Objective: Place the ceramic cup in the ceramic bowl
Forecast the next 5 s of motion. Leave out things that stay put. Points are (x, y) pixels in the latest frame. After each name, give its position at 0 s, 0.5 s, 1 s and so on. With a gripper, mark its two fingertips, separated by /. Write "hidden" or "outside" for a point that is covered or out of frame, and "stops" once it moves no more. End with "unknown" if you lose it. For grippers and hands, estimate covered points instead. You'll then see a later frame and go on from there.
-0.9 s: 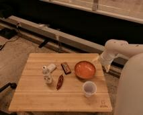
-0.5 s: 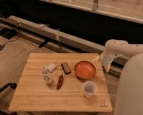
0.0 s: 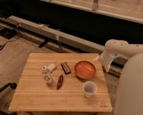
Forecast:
robot's right gripper: (93, 64)/(107, 71) (93, 64)/(107, 71) (93, 64)/(107, 71) (93, 64)/(107, 71) (90, 68)/(105, 75) (87, 77)/(103, 85) (82, 80)/(99, 86) (77, 82)/(94, 86) (74, 85)/(91, 89) (76, 87)/(86, 89) (81, 85)/(82, 86)

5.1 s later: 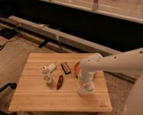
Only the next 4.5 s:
translucent white cup: (86, 88) (90, 81) (90, 73) (90, 67) (90, 64) hidden hidden hidden hidden (86, 68)
robot's right gripper: (82, 85)/(83, 85) (85, 78)/(86, 78) (86, 71)/(87, 72) (85, 66)/(86, 66) (85, 63)/(86, 63) (85, 64)/(86, 64) (80, 67)/(89, 65) (77, 69)/(91, 65) (77, 69)/(91, 65) (79, 65)/(95, 64)

